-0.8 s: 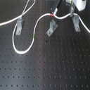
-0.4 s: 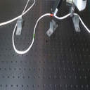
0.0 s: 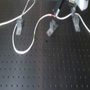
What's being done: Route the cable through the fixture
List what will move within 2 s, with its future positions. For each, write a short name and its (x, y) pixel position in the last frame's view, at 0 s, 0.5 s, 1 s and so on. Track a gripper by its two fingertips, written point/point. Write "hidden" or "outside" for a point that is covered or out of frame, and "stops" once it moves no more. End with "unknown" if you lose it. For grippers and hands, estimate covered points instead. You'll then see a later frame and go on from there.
robot gripper: (73, 16)/(73, 14) (73, 15)/(73, 13) (72, 15)/(71, 13) (71, 18)/(71, 16) (71, 20)/(70, 18)

